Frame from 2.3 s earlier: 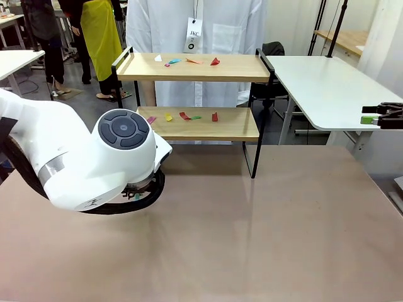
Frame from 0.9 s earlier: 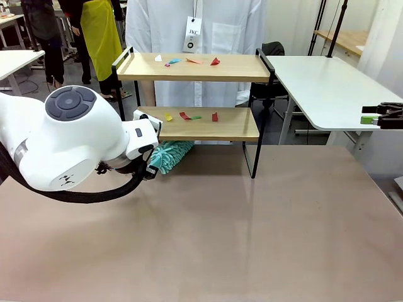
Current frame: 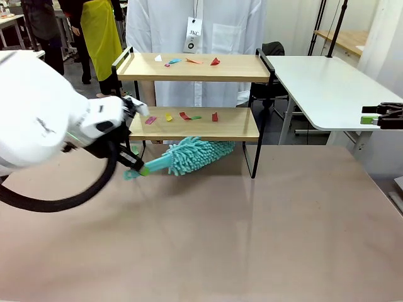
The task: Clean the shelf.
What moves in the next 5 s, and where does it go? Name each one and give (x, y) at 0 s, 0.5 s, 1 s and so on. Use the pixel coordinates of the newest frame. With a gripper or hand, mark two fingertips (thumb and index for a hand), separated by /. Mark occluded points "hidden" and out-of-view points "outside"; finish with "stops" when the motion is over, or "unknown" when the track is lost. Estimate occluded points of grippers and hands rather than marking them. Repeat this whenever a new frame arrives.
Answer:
teal microfiber duster: (187, 157) (169, 165) (159, 174) (138, 167) (110, 162) (64, 168) (60, 173) stops
hand on the left: (163, 138)/(160, 144) (163, 138)/(160, 144) (164, 138)/(161, 144) (164, 138)/(161, 144) (164, 138)/(160, 144) (163, 138)/(160, 144) (162, 138)/(159, 144) (165, 134)/(162, 141) (181, 118)/(176, 128) (199, 92)/(193, 101) (217, 66)/(210, 74)
robot's left gripper: (149, 174)/(147, 172) (113, 182)/(111, 180) (95, 181)/(94, 178) (91, 182)/(90, 180) (36, 148)/(38, 145) outside outside stops

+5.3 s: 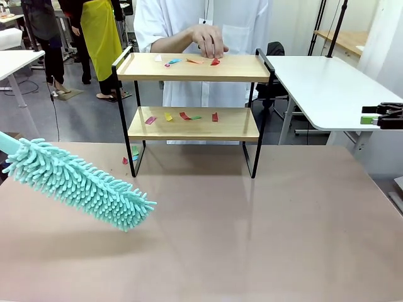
teal microfiber duster: (59, 174) (62, 166) (65, 156) (79, 127) (123, 39) hidden hidden (233, 0) (242, 0) (243, 13) (263, 34)
hand on the left: (227, 50)/(220, 57) (227, 51)/(220, 57) (227, 51)/(220, 57) (227, 51)/(220, 58) (220, 60)/(213, 66) (198, 101)/(190, 106) (172, 130)/(167, 139) (166, 138)/(162, 144) stops
robot's left gripper: outside outside outside outside outside outside outside outside outside (249, 19)/(241, 19) (272, 42)/(265, 43)

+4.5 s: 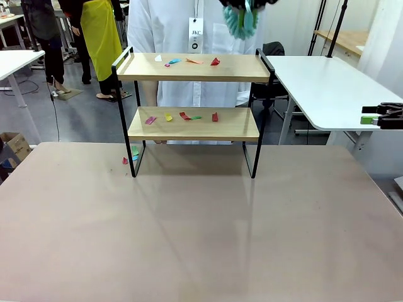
teal microfiber duster: (243, 13) (263, 34) (264, 46) (265, 58) (258, 60) (228, 59) (198, 57) (163, 55) (120, 55) (103, 22) (105, 29)
white paper scrap: (158, 59) (158, 59) (158, 59) (158, 59) (158, 59) (158, 59) (152, 59) (129, 76) (86, 121) (93, 158) (93, 158)
blue paper scrap: (174, 61) (174, 61) (174, 61) (174, 61) (174, 61) (173, 61) (163, 61) (137, 76) (98, 113) (102, 154) (102, 154)
small magenta paper scrap: (167, 65) (167, 65) (167, 65) (167, 65) (167, 65) (167, 65) (166, 65) (149, 73) (112, 94) (118, 150) (118, 150)
orange paper scrap: (194, 61) (194, 61) (194, 61) (194, 61) (194, 61) (187, 61) (170, 61) (141, 71) (101, 98) (125, 171) (125, 171)
red paper scrap: (215, 62) (215, 62) (215, 62) (215, 62) (215, 62) (201, 62) hidden hidden (103, 94) (102, 162) (102, 162)
robot's left gripper: (249, 19)/(241, 19) (272, 42)/(265, 43) (274, 72)/(268, 73) (274, 82)/(268, 83) (267, 79)/(261, 80) (232, 75)/(226, 75) (206, 76)/(200, 76) (165, 74)/(159, 73) (115, 76)/(109, 74) (101, 38)/(93, 37) (102, 42)/(95, 41)

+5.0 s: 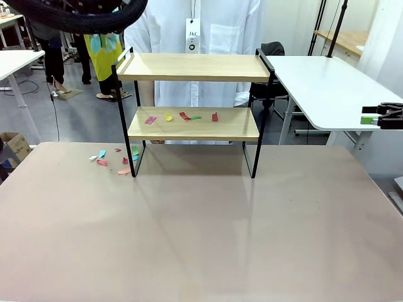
teal microfiber duster: (105, 29) (110, 19) (147, 27) (185, 36) (189, 91) (119, 164) (91, 193) stops
hand on the right: outside outside outside outside outside outside outside outside outside (213, 105)/(218, 111) (194, 96)/(193, 102)
robot's left gripper: (102, 42)/(95, 41) (96, 32)/(89, 31) (91, 37)/(86, 37) (102, 36)/(100, 35) (91, 101)/(92, 98) (18, 155)/(21, 151) (11, 151)/(14, 148) (12, 156)/(15, 152) stops

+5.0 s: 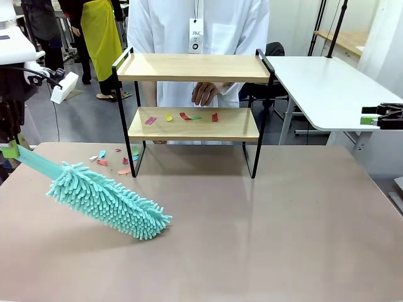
teal microfiber duster: (91, 193) (91, 193) (91, 193) (91, 193) (110, 187) (155, 167) (187, 142) (213, 129) (216, 126) (220, 119) (225, 114)
hand on the right: (194, 96)/(193, 102) (189, 103)/(188, 110) (188, 103)/(188, 110) (189, 103)/(188, 110) (189, 103)/(188, 110) (209, 100)/(212, 105) (228, 117)/(233, 124) outside outside outside outside
robot's left gripper: (12, 156)/(15, 152) (12, 156)/(15, 152) (12, 156)/(15, 152) (12, 156)/(15, 152) (23, 158)/(26, 154) (63, 159)/(64, 157) (119, 148)/(117, 146) (166, 138)/(163, 137) (170, 139)/(166, 138) (197, 142)/(192, 141) (224, 144)/(219, 143)

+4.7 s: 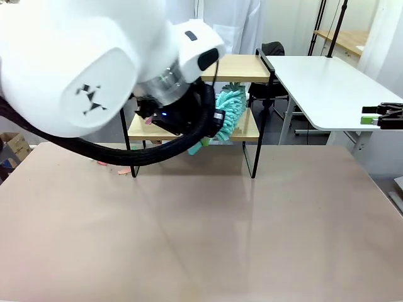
teal microfiber duster: (223, 116) (226, 113) (230, 109) (231, 109) (229, 115) (227, 120) (216, 123) (190, 122) (160, 119) (139, 117) (135, 117)
pink paper scrap: (150, 120) (150, 120) (150, 120) (150, 120) (150, 120) (150, 120) (150, 120) (150, 120) (149, 120) hidden (131, 171)
yellow paper scrap: hidden hidden hidden hidden hidden hidden hidden (168, 117) hidden hidden (122, 175)
green paper scrap: hidden hidden hidden (196, 118) hidden hidden hidden hidden hidden hidden (111, 160)
robot's left gripper: (203, 141)/(198, 141) (234, 144)/(228, 144) (237, 133)/(231, 133) (242, 142)/(237, 142) (250, 156)/(245, 156) (248, 157)/(243, 156) (224, 157)/(220, 157) (193, 154)/(188, 153) (165, 153)/(160, 153) (125, 153)/(120, 152) (126, 144)/(121, 143)

